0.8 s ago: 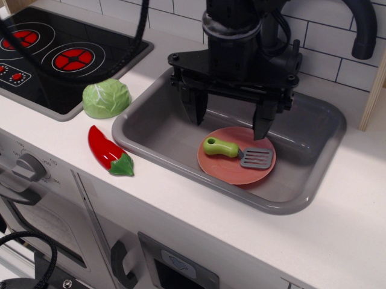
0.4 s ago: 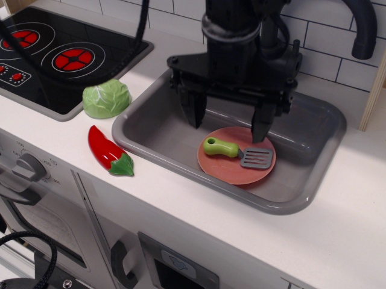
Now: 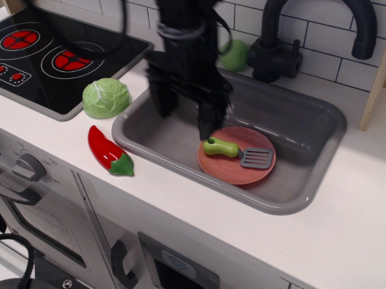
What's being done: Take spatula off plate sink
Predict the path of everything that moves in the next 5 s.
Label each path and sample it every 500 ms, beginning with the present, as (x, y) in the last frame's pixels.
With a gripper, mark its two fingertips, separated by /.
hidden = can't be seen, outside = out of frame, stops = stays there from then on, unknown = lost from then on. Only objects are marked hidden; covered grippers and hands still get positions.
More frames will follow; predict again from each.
green-handled grey spatula: (238, 153) (238, 153) (238, 153) (238, 153) (238, 153) (243, 149) (227, 120) (195, 123) (177, 132) (178, 139) (178, 139)
black robot gripper: (165, 116)/(204, 138) (184, 114)/(204, 144) (211, 118)/(224, 148) (227, 128)/(239, 160) (216, 138)/(225, 172) (219, 146)/(225, 162) (208, 125)/(215, 137) (176, 134)/(192, 143) (152, 141)/(183, 150) (147, 129)/(191, 138) (147, 115)/(194, 124)

